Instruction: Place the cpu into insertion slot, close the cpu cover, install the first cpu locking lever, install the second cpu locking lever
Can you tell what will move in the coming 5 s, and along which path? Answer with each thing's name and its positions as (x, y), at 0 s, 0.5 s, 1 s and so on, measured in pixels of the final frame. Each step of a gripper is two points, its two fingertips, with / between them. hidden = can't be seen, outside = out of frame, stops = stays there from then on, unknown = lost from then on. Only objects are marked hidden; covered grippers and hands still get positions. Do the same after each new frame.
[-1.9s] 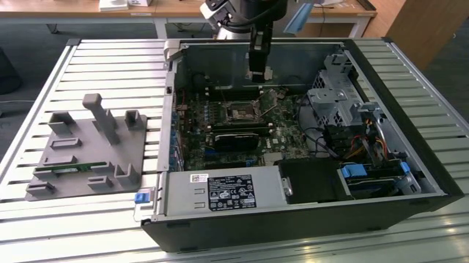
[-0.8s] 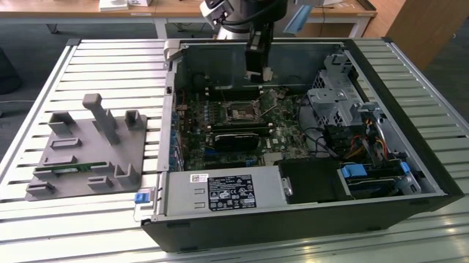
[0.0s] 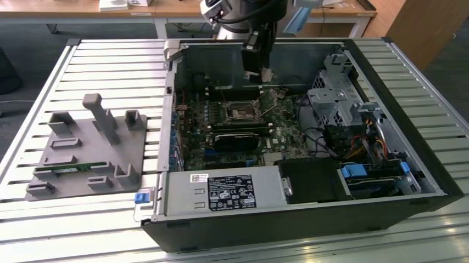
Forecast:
gripper: (256, 86)/(263, 73) (256, 86)/(262, 73) (257, 86)/(262, 73) (258, 86)/(260, 73) (259, 86)/(259, 72) (258, 87)/(257, 72) (257, 87)/(256, 73) (257, 88)/(255, 74) (256, 90)/(254, 76) stops

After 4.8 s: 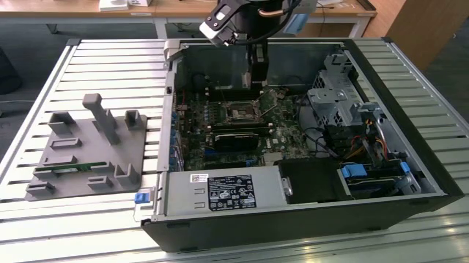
square silver CPU: (254, 80) (254, 81) (254, 82) (254, 83) (253, 84) (253, 85) (253, 85) (253, 86) (253, 87) stops
gripper: (256, 93)/(254, 79) (256, 94)/(253, 80) (255, 95)/(253, 81) (255, 96)/(253, 82) (255, 96)/(253, 82) (255, 97)/(253, 83) (255, 98)/(253, 84) (254, 99)/(252, 85) (254, 101)/(252, 87) stops

